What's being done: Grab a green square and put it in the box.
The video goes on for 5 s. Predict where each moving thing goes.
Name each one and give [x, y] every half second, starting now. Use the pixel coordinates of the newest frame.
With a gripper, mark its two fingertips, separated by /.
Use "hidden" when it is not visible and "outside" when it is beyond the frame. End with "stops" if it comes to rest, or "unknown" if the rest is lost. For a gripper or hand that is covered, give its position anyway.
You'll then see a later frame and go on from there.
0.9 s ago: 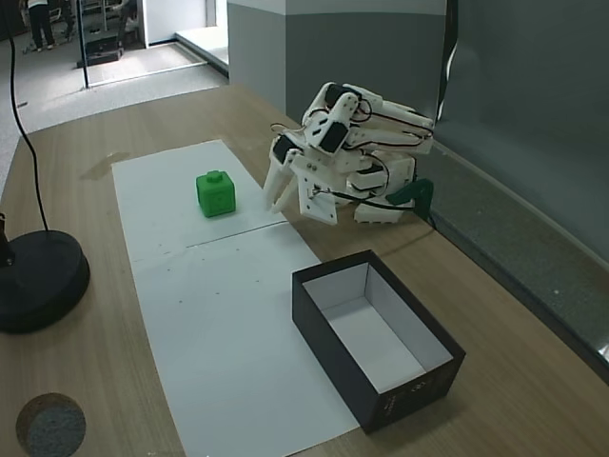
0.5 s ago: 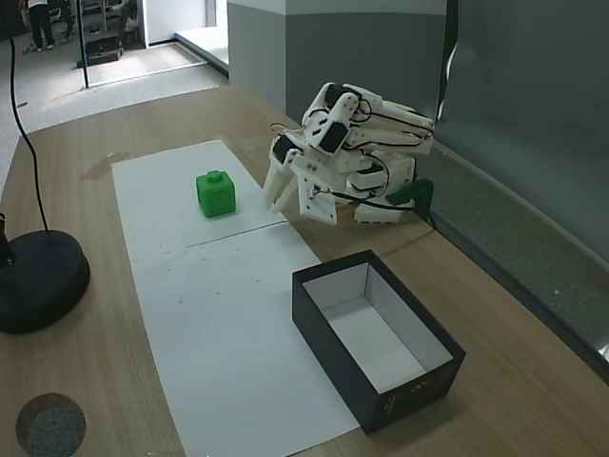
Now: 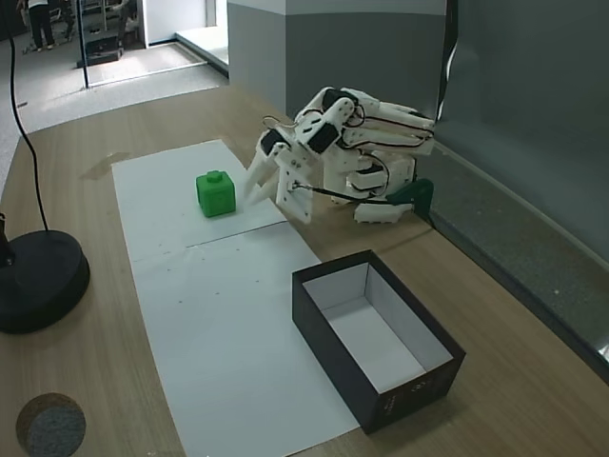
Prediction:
green cube block: [216, 194] [216, 194] [216, 194] [216, 194] [222, 193] [269, 205] [325, 221] [382, 236] [384, 264] [373, 295] [363, 326]
gripper: [248, 205]/[246, 204] [219, 123]/[203, 93] [240, 152]/[191, 147] [237, 173]/[190, 185] [239, 188]/[205, 199] [229, 196]/[208, 204] [290, 152]/[280, 151] [391, 221]/[404, 231] [373, 275]/[383, 288] [365, 269]/[376, 298] [267, 66]/[267, 66]

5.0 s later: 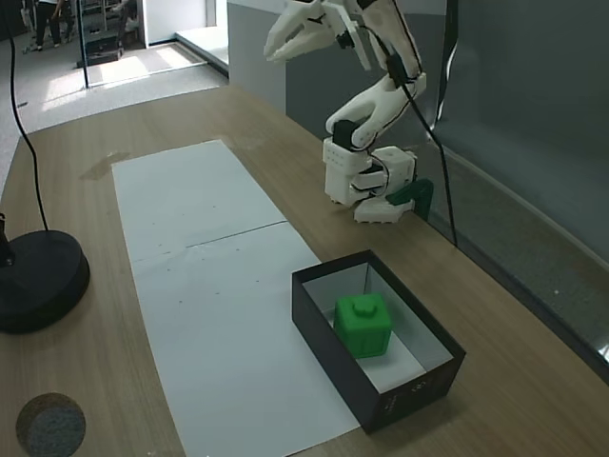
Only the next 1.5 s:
gripper: [267, 66]/[267, 66] [283, 82]/[283, 82] [235, 152]/[235, 152] [263, 209]/[263, 209]

